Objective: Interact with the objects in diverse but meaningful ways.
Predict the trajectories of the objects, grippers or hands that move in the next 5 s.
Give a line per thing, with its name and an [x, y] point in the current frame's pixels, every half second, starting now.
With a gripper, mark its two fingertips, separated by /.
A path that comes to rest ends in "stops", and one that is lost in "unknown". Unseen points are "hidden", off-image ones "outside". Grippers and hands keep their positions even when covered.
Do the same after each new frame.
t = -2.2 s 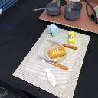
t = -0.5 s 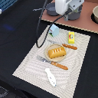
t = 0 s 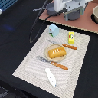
yellow butter box: [71, 38] [71, 38] [71, 38] [71, 38] [71, 38] [71, 38] [71, 38] [71, 38] [72, 38] [74, 37] [75, 36]
gripper: [67, 16]/[81, 11] [68, 15]/[82, 12] [67, 20]/[81, 19] [67, 22]/[81, 22] [66, 26]/[80, 26] [66, 30]/[79, 31] [66, 33]/[78, 34] [65, 35]/[78, 37] [66, 36]/[78, 37] [70, 36]/[76, 37] [73, 33]/[79, 34]

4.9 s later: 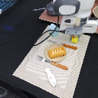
yellow butter box: [75, 37] [76, 32] [78, 27] [77, 28] [71, 36] [64, 44] [54, 54] [46, 61] [41, 64] [37, 68] [35, 69]
gripper: [72, 35]/[77, 35] [77, 24]/[83, 24] [76, 20]/[83, 20] [73, 26]/[79, 26] [67, 34]/[74, 34] [60, 41]/[67, 42] [51, 50]/[58, 51] [42, 58]/[49, 59] [38, 61]/[45, 59] [33, 65]/[39, 61] [28, 67]/[33, 62]

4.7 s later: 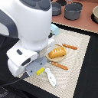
yellow butter box: [35, 69] [35, 69] [34, 69] [35, 70] [35, 71] stops
gripper: [31, 66]/[36, 62] [29, 67]/[34, 62] [30, 67]/[34, 62] [31, 68]/[35, 63] [29, 72]/[35, 64] [28, 74]/[37, 61] [26, 65]/[38, 51] [36, 51]/[49, 39] [44, 37]/[62, 30] [50, 29]/[69, 28] [54, 24]/[71, 29]

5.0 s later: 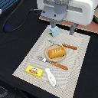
gripper: [54, 24]/[71, 29] [55, 27]/[71, 33] [54, 33]/[68, 39] [54, 32]/[70, 37] [58, 33]/[71, 27] [60, 37]/[67, 27] [62, 40]/[62, 29] [63, 43]/[59, 32] [60, 47]/[57, 36] [58, 51]/[55, 39] [57, 54]/[55, 42]

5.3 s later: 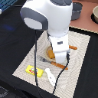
toy bread loaf: [57, 53] [57, 53] [58, 53] [61, 48] [68, 40] [71, 36] [74, 31] [74, 32] [73, 35] [72, 38] [72, 38]
gripper: [57, 55]/[54, 44] [56, 56]/[54, 45] [56, 54]/[54, 47] [60, 51]/[58, 44] [73, 35]/[69, 29] [80, 24]/[76, 19] [80, 25]/[75, 20] [74, 34]/[71, 29] [73, 38]/[68, 30] [77, 36]/[71, 26] [78, 35]/[74, 24]

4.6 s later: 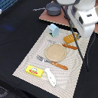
white toy fish: [51, 77] [51, 77] [51, 77] [51, 77] [51, 77] [51, 77] [51, 77] [51, 78] [50, 78] [51, 78] [58, 69]
gripper: [78, 35]/[72, 25] [77, 36]/[73, 26] [68, 48]/[67, 36] [57, 58]/[62, 45] [53, 66]/[61, 53] [51, 72]/[61, 59] [47, 77]/[57, 65] [44, 80]/[55, 70] [45, 80]/[54, 72] [47, 78]/[51, 75] [54, 71]/[59, 68]

